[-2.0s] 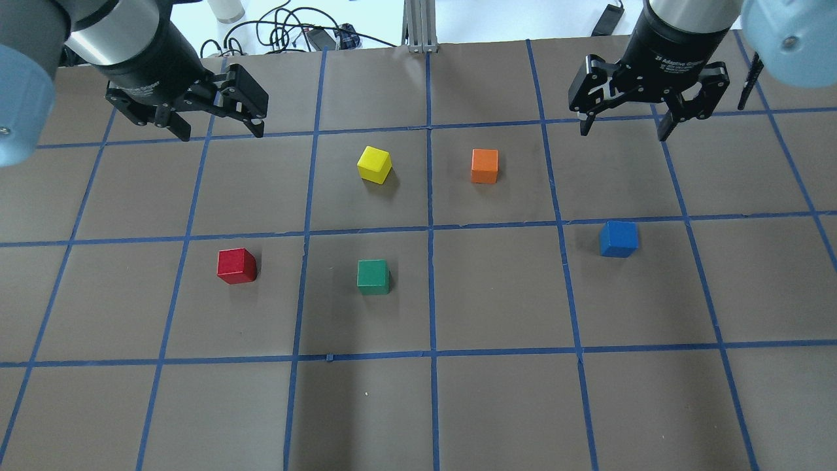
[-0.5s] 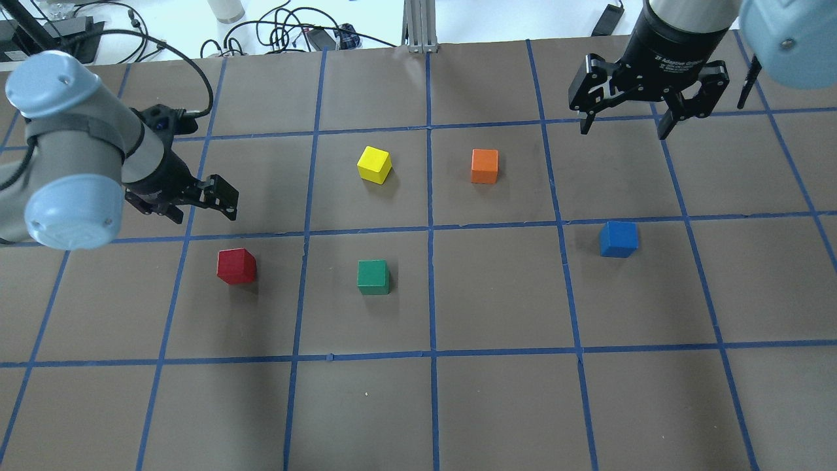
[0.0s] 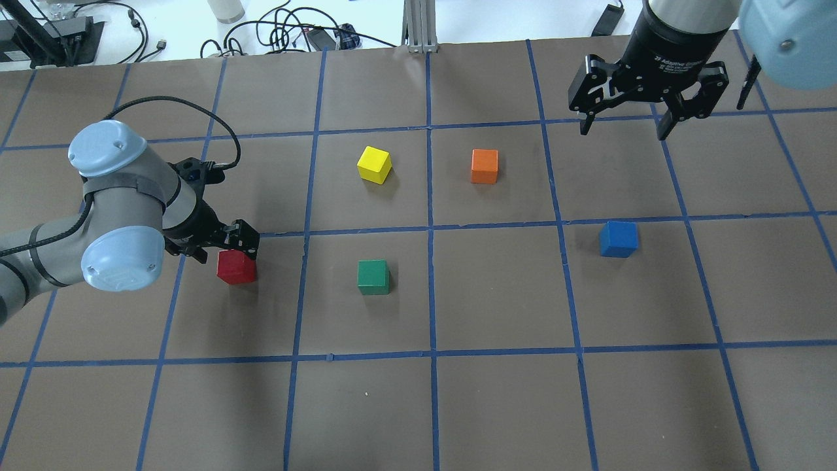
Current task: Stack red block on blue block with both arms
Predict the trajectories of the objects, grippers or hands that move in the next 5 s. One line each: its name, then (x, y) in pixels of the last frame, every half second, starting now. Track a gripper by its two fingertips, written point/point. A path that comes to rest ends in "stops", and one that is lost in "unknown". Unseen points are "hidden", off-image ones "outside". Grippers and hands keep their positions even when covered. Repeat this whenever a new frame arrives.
red block: (237, 266) (235, 262) (232, 259) (277, 249) (355, 233) (434, 218) (462, 234) (471, 249) stops
robot's left gripper: (207, 258)/(252, 254) (212, 266)/(257, 263) (220, 266)/(247, 264) (228, 226)/(256, 226) (315, 196)/(344, 194) (421, 214)/(451, 211) (451, 237)/(479, 234) (453, 248)/(483, 246) (429, 231)/(479, 226) (341, 186)/(394, 179) (259, 171)/(317, 166)
robot's right gripper: (586, 129)/(657, 135) (586, 130)/(657, 135) (587, 130)/(658, 135) (588, 129)/(658, 134) (588, 130)/(659, 134) (589, 130)/(659, 134) (589, 130)/(660, 134) (589, 129)/(660, 133) (586, 132)/(657, 137) (538, 159)/(603, 165) (485, 207)/(539, 213)

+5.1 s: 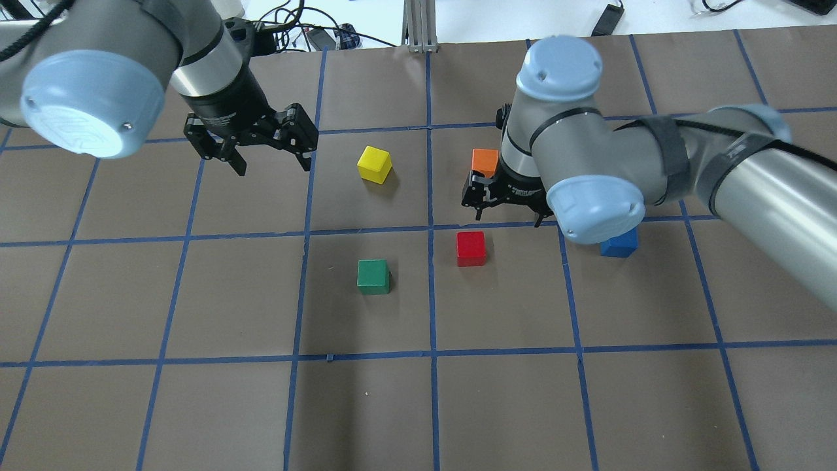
red block: (471, 249) (471, 249) (471, 249) (476, 244) (515, 233) (584, 219) (626, 215) (634, 222) (634, 225) stops
robot's left gripper: (245, 171)/(305, 166) (220, 173)/(282, 170) (223, 189)/(284, 185) stops
robot's right gripper: (481, 215)/(534, 222) (459, 234)/(507, 241) (453, 237)/(500, 243) (458, 231)/(486, 235) (487, 219)/(516, 221) (564, 203)/(595, 202) (609, 199)/(639, 200) (618, 207)/(648, 208) (617, 213)/(647, 214) stops

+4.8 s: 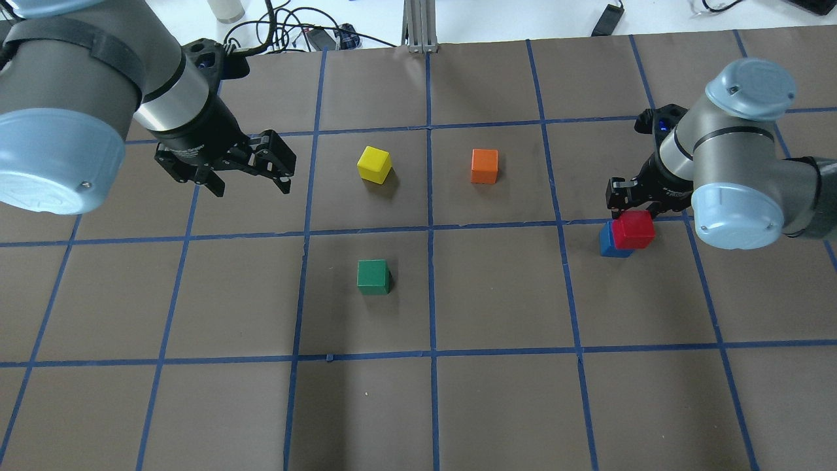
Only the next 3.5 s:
robot's left gripper: (225, 191)/(286, 188) (225, 192)/(286, 189) (225, 192)/(286, 189) (225, 193)/(286, 190) (225, 190)/(286, 187) (225, 174)/(287, 171) (239, 154)/(300, 153) (229, 155)/(292, 156)
robot's right gripper: (616, 214)/(646, 216) (616, 213)/(646, 215) (616, 212)/(645, 214) (609, 210)/(656, 212) (619, 180)/(674, 182) (572, 157)/(639, 159) (541, 153)/(610, 156) (567, 141)/(636, 148)

